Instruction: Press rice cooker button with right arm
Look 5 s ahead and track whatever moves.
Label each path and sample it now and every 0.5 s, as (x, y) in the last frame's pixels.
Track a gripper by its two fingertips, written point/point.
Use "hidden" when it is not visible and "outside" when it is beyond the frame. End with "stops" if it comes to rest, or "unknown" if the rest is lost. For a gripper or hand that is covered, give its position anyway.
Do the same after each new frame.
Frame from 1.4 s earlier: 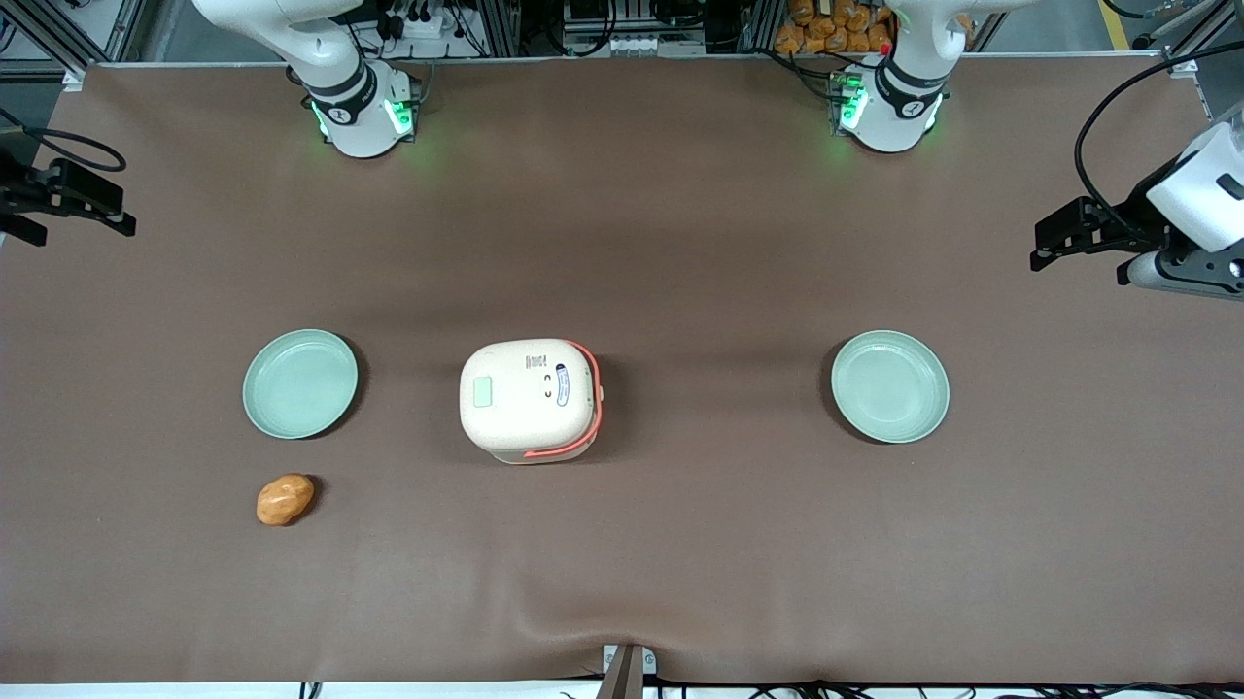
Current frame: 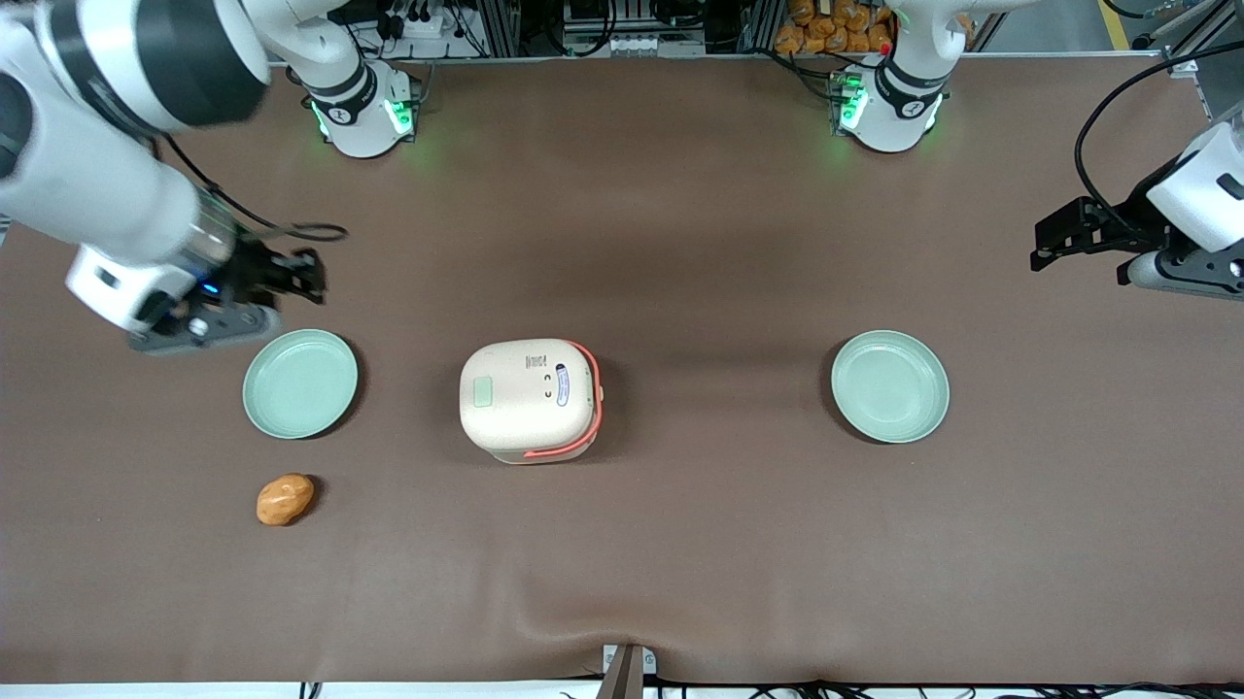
gripper: (276, 304)/(321, 296) (406, 334)/(407, 333) (440, 362)/(441, 362) (462, 384)/(462, 384) (473, 395)/(473, 395) (482, 394)/(482, 394) stops

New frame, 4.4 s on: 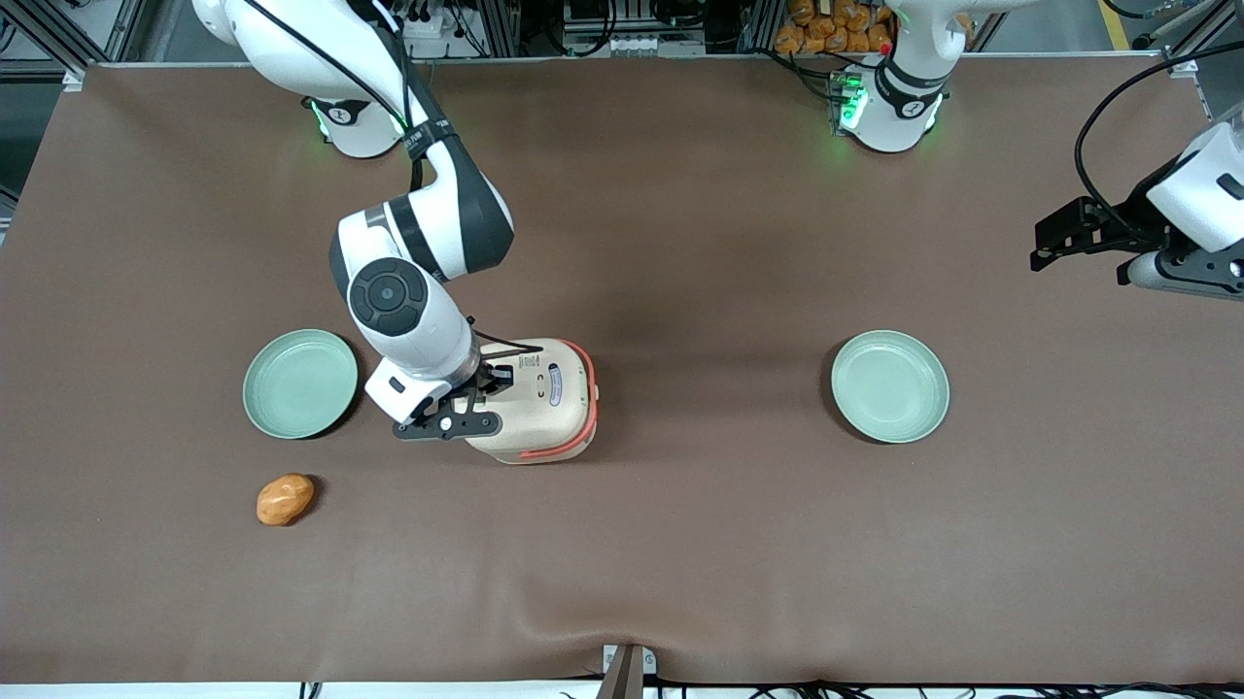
gripper: (480, 395)/(480, 395) (486, 395)/(487, 395) (479, 384)/(487, 384) (399, 337)/(445, 334) (240, 274)/(314, 269) (72, 260)/(150, 250) (65, 263)/(144, 253) (67, 263)/(146, 252) (59, 263)/(137, 253) (44, 256)/(125, 244) (37, 238)/(120, 227)

